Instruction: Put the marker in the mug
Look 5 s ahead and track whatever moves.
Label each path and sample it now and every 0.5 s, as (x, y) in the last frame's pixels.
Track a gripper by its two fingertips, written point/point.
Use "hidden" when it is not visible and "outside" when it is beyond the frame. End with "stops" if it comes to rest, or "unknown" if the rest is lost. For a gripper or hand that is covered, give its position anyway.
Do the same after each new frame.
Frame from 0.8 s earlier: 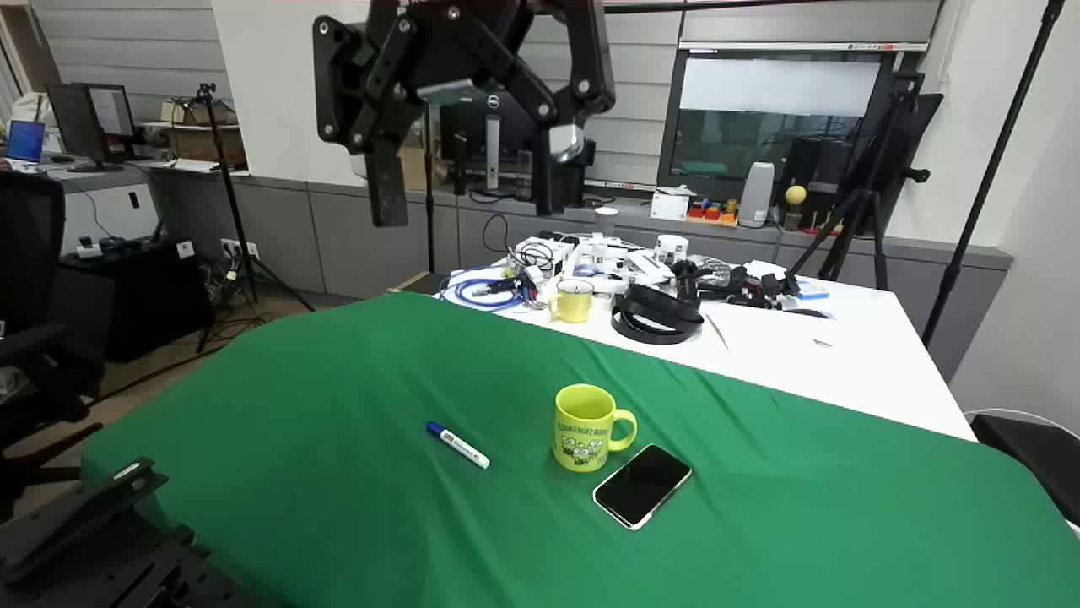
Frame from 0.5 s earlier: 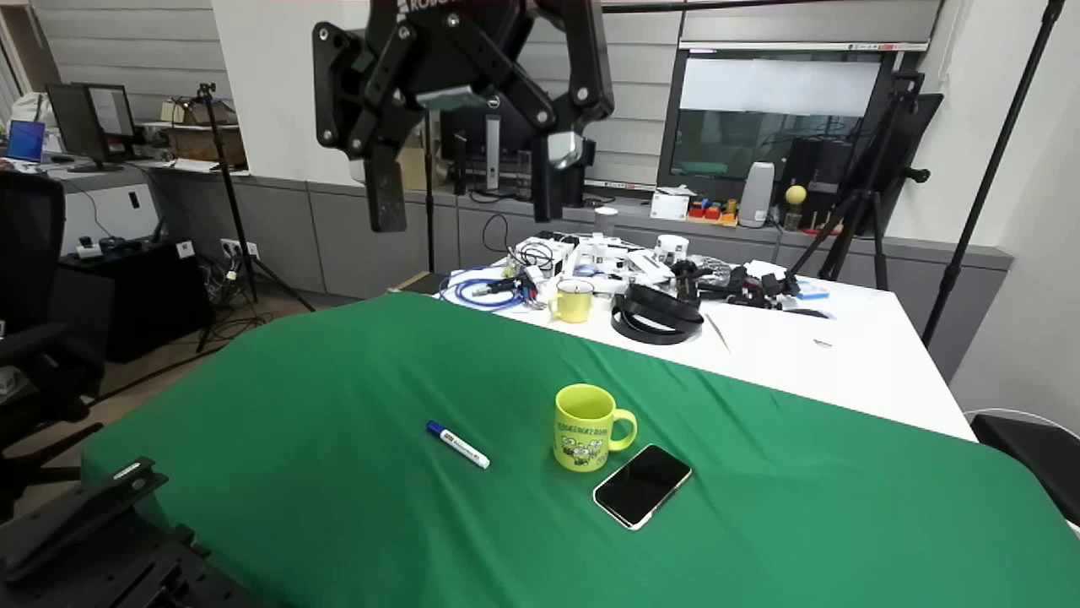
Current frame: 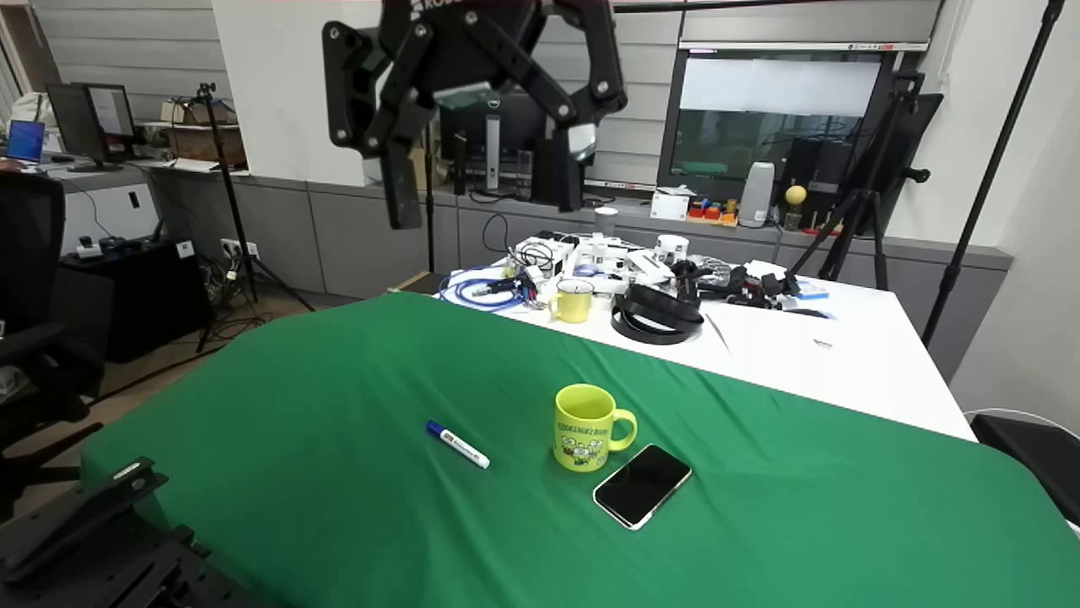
gripper: (571, 205)/(422, 222) (625, 174)/(518, 199) (561, 171)/(487, 193) (569, 169)/(493, 191) (541, 217)/(485, 244) (494, 315)/(452, 338) (504, 336)/(467, 355) (501, 344)/(463, 363) (483, 382)/(440, 404) (484, 409)/(443, 436) (484, 427)/(444, 456)

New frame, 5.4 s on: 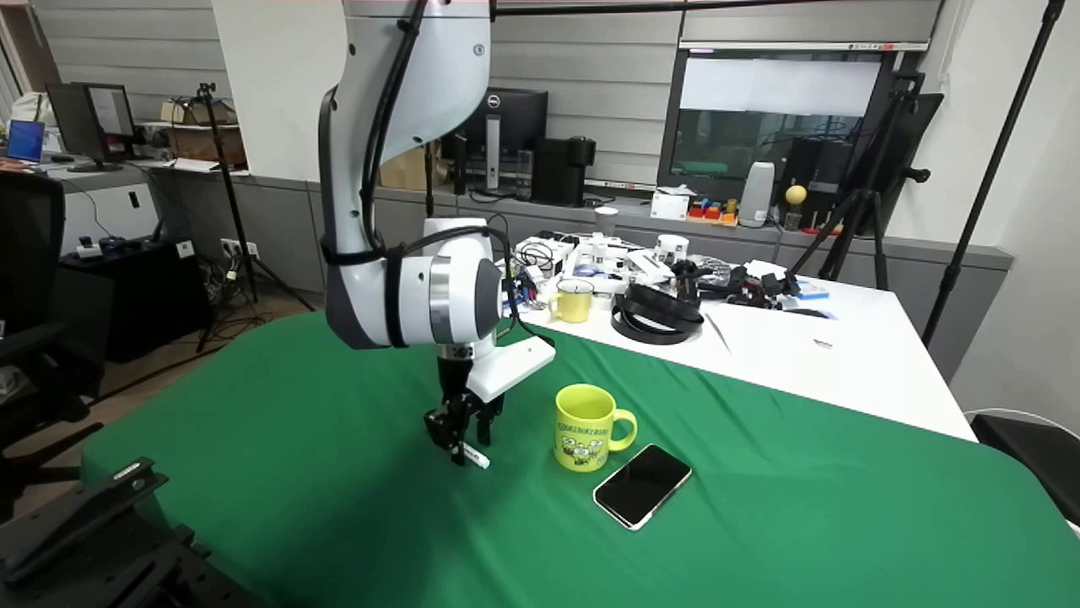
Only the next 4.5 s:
white marker with blue cap: (457, 444) (467, 438) (488, 438) (526, 421) (559, 402) (589, 393) (618, 384) (617, 389) (604, 399) (591, 410)
gripper: (484, 440)/(460, 458) (484, 443)/(476, 448) (501, 445)/(493, 451) (546, 422)/(539, 426) (584, 385)/(579, 388) (629, 358)/(624, 361) (646, 370)/(643, 373) (625, 391)/(622, 396) (620, 374)/(611, 391) (633, 325)/(617, 351)

